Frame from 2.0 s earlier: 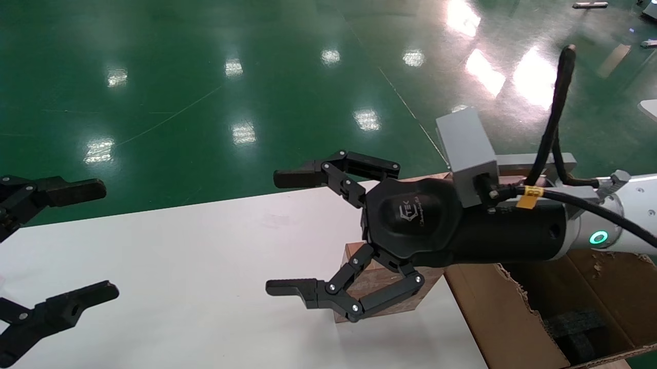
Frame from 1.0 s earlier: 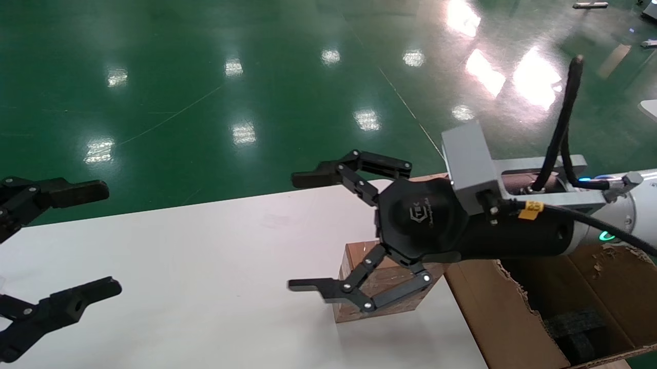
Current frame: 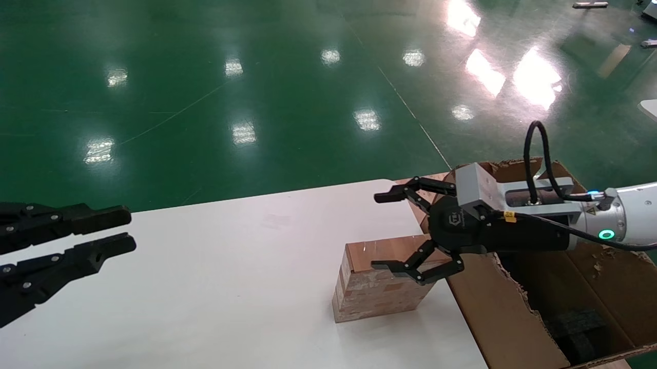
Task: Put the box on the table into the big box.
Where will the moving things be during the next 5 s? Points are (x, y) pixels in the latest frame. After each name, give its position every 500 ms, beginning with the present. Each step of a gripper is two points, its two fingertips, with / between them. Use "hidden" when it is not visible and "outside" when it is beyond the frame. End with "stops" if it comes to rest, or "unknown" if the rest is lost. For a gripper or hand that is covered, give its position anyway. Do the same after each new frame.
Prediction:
small taped cardboard box: (390, 278) (390, 278) (390, 278) (390, 278) (390, 278) (390, 278) (390, 278) (389, 254) (387, 224) (442, 137) (560, 144)
robot's left gripper: (64, 247)/(60, 217) (65, 235)/(64, 227) (65, 233)/(64, 229) (65, 233)/(64, 229) (65, 233)/(64, 229) (65, 242)/(62, 221) (58, 262)/(52, 206) (46, 281)/(39, 196) (43, 285)/(34, 194) stops
robot's right gripper: (371, 261)/(373, 208) (385, 271)/(385, 222) (393, 279)/(392, 232) (396, 283)/(395, 236) (396, 284)/(394, 237) (396, 284)/(394, 237) (395, 282)/(393, 239) (390, 275)/(389, 246) (381, 245)/(382, 224) (452, 125)/(459, 105) (566, 118)/(580, 104)

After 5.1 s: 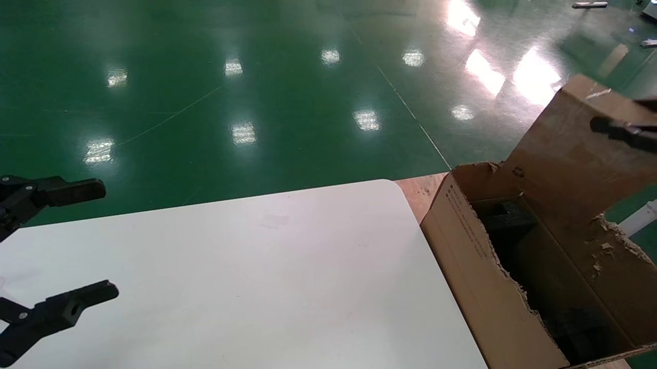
small taped cardboard box: (582, 154) (551, 189) (568, 207) (583, 212) (595, 220) (600, 232) (601, 245) (598, 254) (592, 257) (589, 261) (588, 266)
robot's right gripper: (567, 127)/(582, 114) (553, 163)/(568, 155) (570, 174)/(588, 168) (591, 180)/(610, 175) (604, 191)/(623, 186) (607, 203)/(626, 199) (611, 219)/(629, 216) (609, 230)/(628, 227) (601, 234)/(619, 231) (595, 246)/(612, 243) (591, 253)/(608, 250)

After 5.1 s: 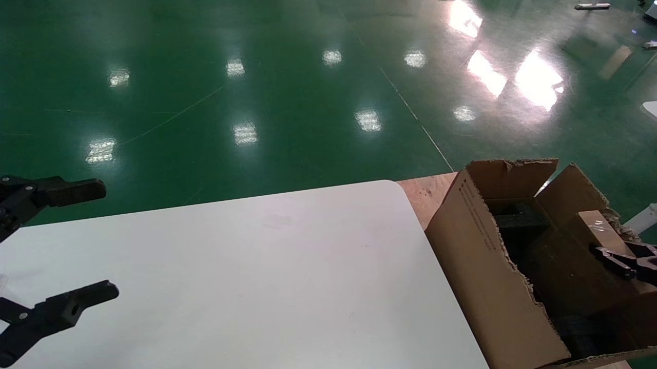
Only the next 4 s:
small taped cardboard box: (588, 268) (585, 269) (554, 279) (546, 282) stops
robot's right gripper: (591, 254)/(608, 251) (589, 257)/(607, 253) (585, 258)/(611, 252) (550, 211)/(584, 199) (497, 139)/(532, 117) (453, 91)/(488, 56) (419, 90)/(452, 52) (332, 103)/(358, 51) (268, 162)/(285, 89)

